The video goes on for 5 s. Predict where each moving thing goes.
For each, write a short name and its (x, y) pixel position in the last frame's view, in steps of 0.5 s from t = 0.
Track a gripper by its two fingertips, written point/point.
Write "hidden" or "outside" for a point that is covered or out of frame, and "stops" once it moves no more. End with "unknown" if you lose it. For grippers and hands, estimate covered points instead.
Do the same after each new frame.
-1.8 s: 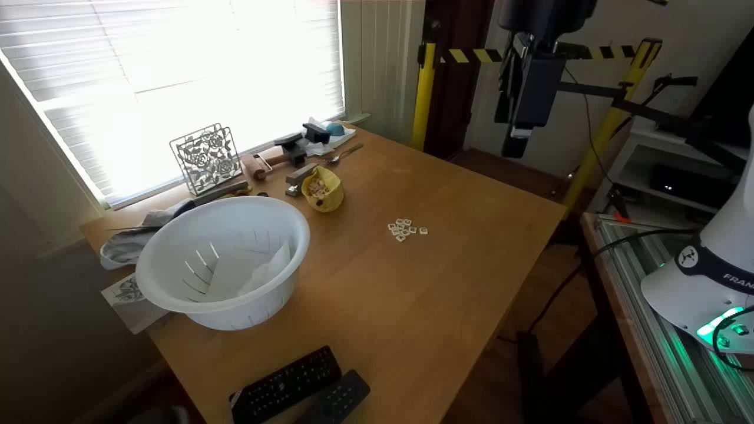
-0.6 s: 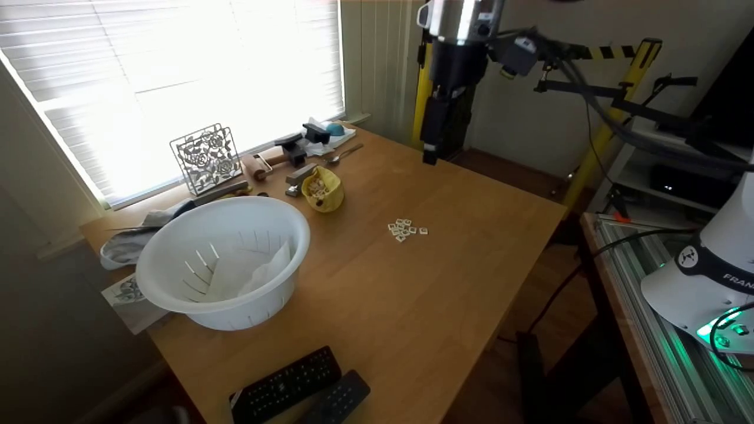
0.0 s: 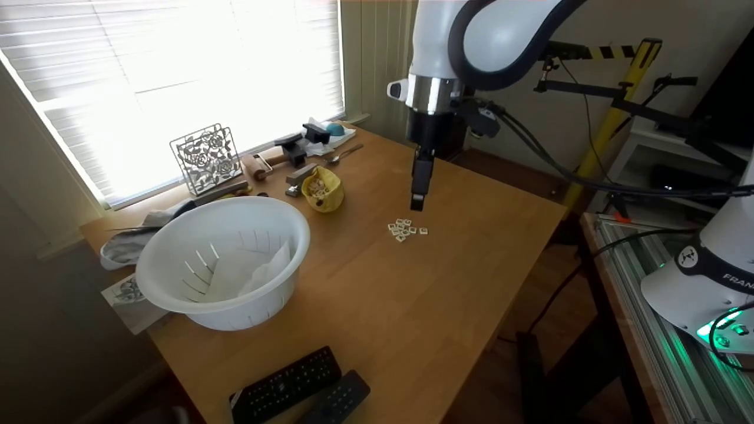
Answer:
gripper: (419, 187)/(416, 207) (417, 194)/(415, 214) (409, 190)/(407, 211) (409, 205)/(407, 218) (406, 215)/(406, 216) (405, 219)/(405, 219) (402, 226)/(402, 226) (398, 226)/(398, 227) (395, 223)/(395, 223) (389, 221)/(389, 221) (388, 225)/(387, 225)

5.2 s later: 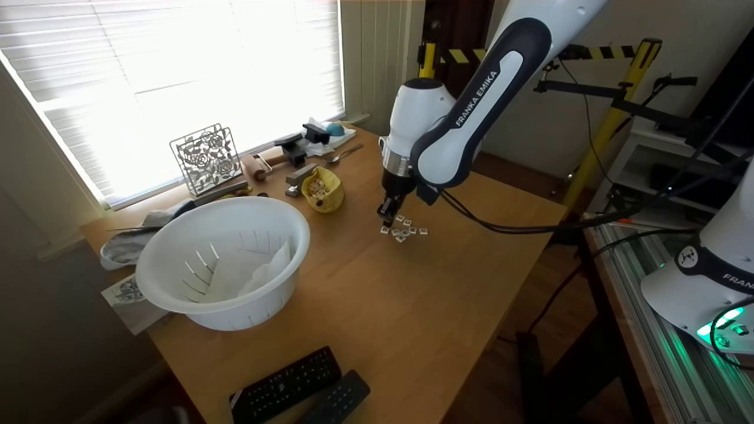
gripper: (388, 226)/(388, 226) (388, 225)/(388, 226) (389, 224)/(388, 224) (389, 224)/(389, 224) (388, 220)/(388, 220) (387, 213)/(387, 213) (396, 210)/(396, 210) (406, 207)/(406, 208) (413, 209)/(413, 210) (414, 211)/(414, 212) (417, 219)/(417, 219)

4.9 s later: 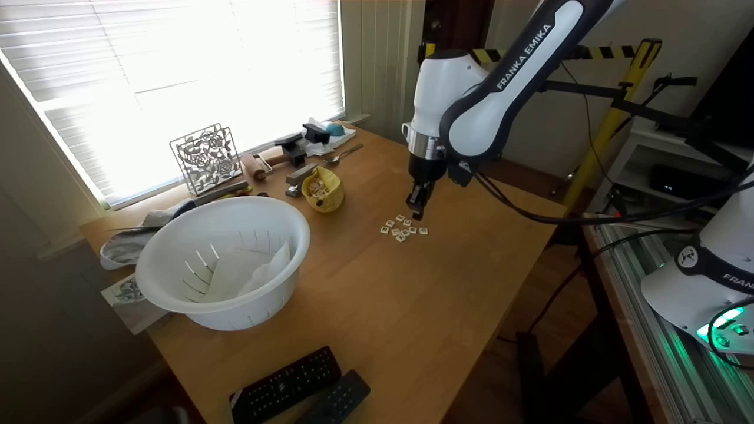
gripper: (417, 218)/(417, 218) (420, 223)/(420, 224) (423, 226)/(423, 226) (427, 230)/(427, 230) (427, 228)/(427, 228) (431, 223)/(431, 223) (432, 221)/(432, 221) (432, 221)/(432, 221) (432, 221)/(432, 221) (433, 218)/(433, 218) (428, 202)/(428, 202)

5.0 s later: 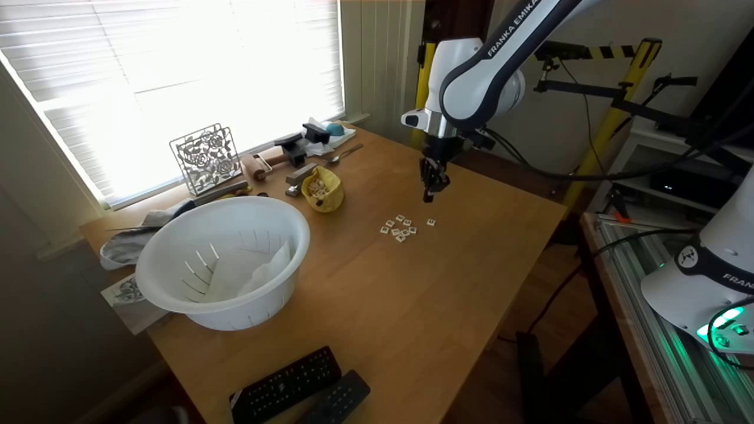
white letter tile: (431, 223) (431, 223) (431, 223) (430, 223) (423, 227) (418, 230) (413, 229) (406, 223) (399, 218) stops
gripper: (428, 202)/(428, 202) (431, 207)/(431, 207) (431, 213)/(431, 213) (432, 221)/(432, 221) (427, 223)/(427, 223) (420, 228)/(420, 229) (416, 228)/(416, 228) (407, 222)/(407, 222) (401, 216)/(401, 216) stops

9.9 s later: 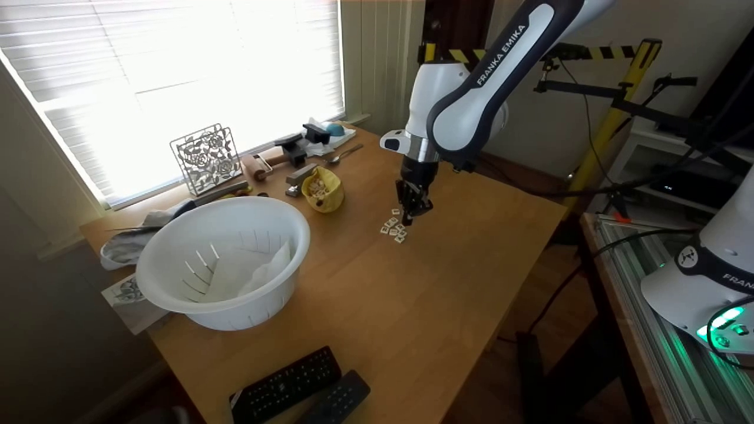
white letter tile: (403, 233) (403, 233) (403, 233) (403, 233) (403, 233) (408, 230) (414, 226) (415, 224) (413, 223) (410, 220) (407, 218)

